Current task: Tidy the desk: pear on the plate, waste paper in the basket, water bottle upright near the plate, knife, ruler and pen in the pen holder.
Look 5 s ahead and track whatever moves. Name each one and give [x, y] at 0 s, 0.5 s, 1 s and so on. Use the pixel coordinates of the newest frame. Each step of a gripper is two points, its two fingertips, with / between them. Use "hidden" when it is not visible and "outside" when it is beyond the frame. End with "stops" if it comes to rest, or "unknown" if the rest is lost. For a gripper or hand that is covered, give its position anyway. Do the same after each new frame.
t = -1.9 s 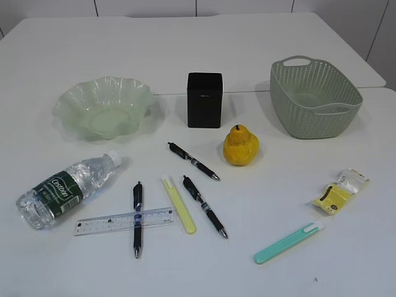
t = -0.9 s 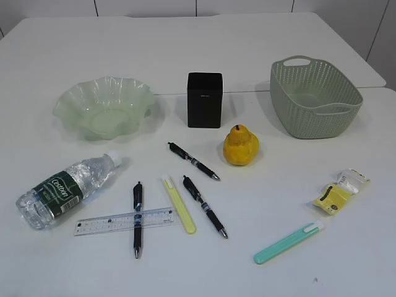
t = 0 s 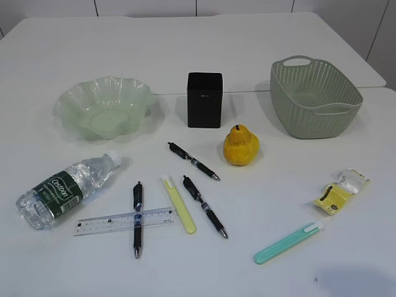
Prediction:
robot's right gripper: outside outside [370, 64]/outside [294, 59]/[327, 63] [292, 88]/[322, 86] [252, 76]/[281, 69] [238, 105]/[266, 97] [229, 118]/[257, 113] [221, 123]/[248, 118] [222, 130]/[248, 125] [225, 136]/[251, 130]

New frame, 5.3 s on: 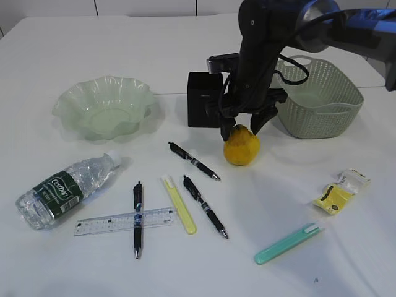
yellow pear: [241, 146] [241, 146] [241, 146] [241, 146] [241, 146] [239, 146] [237, 146] [234, 146] [228, 149] [224, 141] [219, 121]
robot's right gripper: [225, 137]/[251, 131] [223, 138]/[249, 132] [223, 137]/[249, 132] [228, 138]/[254, 132] [228, 138]/[253, 132] [227, 144]/[253, 138] [227, 139]/[247, 135] [228, 137]/[244, 134] [218, 141]/[233, 138] [217, 136]/[232, 133] [216, 107]/[233, 105]

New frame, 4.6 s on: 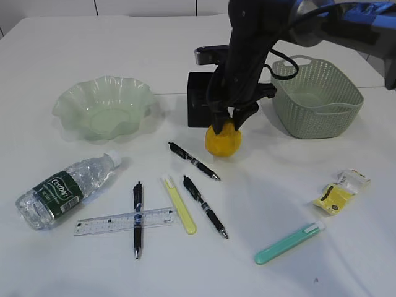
yellow pear: [223, 138] [218, 114] [212, 90] [207, 87] [206, 85] [205, 85] [204, 86] [203, 86] [201, 86] [200, 85] [199, 73]
robot's left gripper: outside outside outside outside outside outside/[5, 82] [58, 83]/[68, 99] [68, 65]/[78, 75] [81, 33]/[81, 30] [81, 28]/[81, 23] [81, 37]/[82, 35]
robot's right gripper: [217, 132]/[232, 128] [214, 96]/[230, 94] [208, 78]/[225, 77] [204, 73]/[222, 74] [202, 73]/[220, 74] [202, 73]/[220, 74] [202, 73]/[220, 74] [198, 73]/[216, 74] [198, 73]/[216, 74] [197, 73]/[215, 74] [198, 59]/[216, 62]

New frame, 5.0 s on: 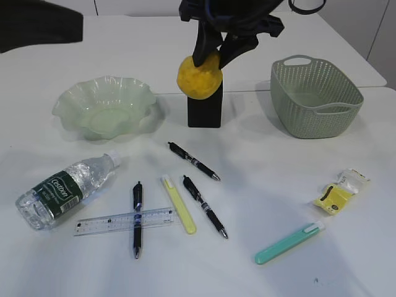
yellow pear: [200, 75] [190, 48] [181, 45] [172, 42] [167, 40] [165, 40] [164, 43] [162, 49] [162, 53] [162, 56] [162, 57]
robot's left gripper: [81, 33]/[81, 29] [71, 53]/[81, 60] [79, 85]/[91, 95] [81, 74]/[95, 81] [116, 68]/[130, 85] [114, 58]/[128, 79] [118, 57]/[131, 84] [125, 45]/[140, 74] [141, 46]/[156, 76] [148, 35]/[166, 60] [151, 37]/[169, 61]
robot's right gripper: [198, 62]/[216, 64] [189, 31]/[209, 36] [176, 24]/[196, 32] [175, 23]/[195, 32] [169, 20]/[189, 30] [168, 20]/[188, 30] [165, 24]/[185, 34] [165, 29]/[185, 39] [164, 37]/[183, 47] stops

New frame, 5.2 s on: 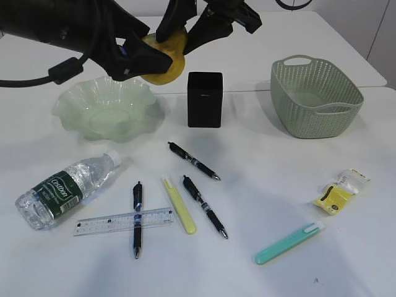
yellow pear: [161, 57] [164, 62] [167, 66] [165, 66] [164, 66] [164, 66] [164, 66] [164, 66] [164, 68] [164, 70] [160, 72]
robot's left gripper: [151, 37]/[169, 62] [157, 48]/[175, 72] [158, 49]/[176, 73] [159, 51]/[180, 77] [160, 53]/[180, 77] [161, 55]/[179, 76] [162, 56]/[179, 75] [162, 56]/[178, 76] [162, 57]/[178, 76] [162, 60]/[177, 80] [161, 62]/[176, 82]
robot's right gripper: [161, 36]/[181, 47] [165, 43]/[185, 53] [165, 45]/[185, 54] [163, 45]/[183, 54] [162, 44]/[182, 54] [162, 45]/[182, 54] [163, 45]/[182, 55] [162, 45]/[183, 56] [161, 45]/[184, 56] [159, 44]/[185, 57] [153, 39]/[185, 56]

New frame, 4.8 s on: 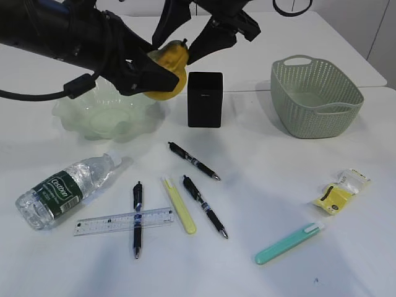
yellow pear: [163, 72] [156, 73] [150, 73] [133, 58] [113, 38] [97, 27] [86, 33] [76, 38] [77, 49] [87, 63] [97, 77]
robot's left gripper: [161, 61]/[176, 81] [161, 62]/[175, 82] [146, 63]/[161, 82] [123, 57]/[138, 74] [103, 26]/[126, 36] [76, 13]/[104, 18] [65, 33]/[93, 35] [62, 32]/[91, 33] [67, 50]/[94, 51] [80, 68]/[105, 69] [87, 75]/[111, 76]
robot's right gripper: [156, 42]/[185, 57] [153, 39]/[184, 56] [151, 35]/[182, 52] [162, 25]/[193, 41] [202, 35]/[232, 40] [208, 35]/[238, 39] [208, 35]/[238, 39] [208, 35]/[238, 39] [208, 35]/[238, 39] [213, 36]/[243, 38] [216, 36]/[246, 38]

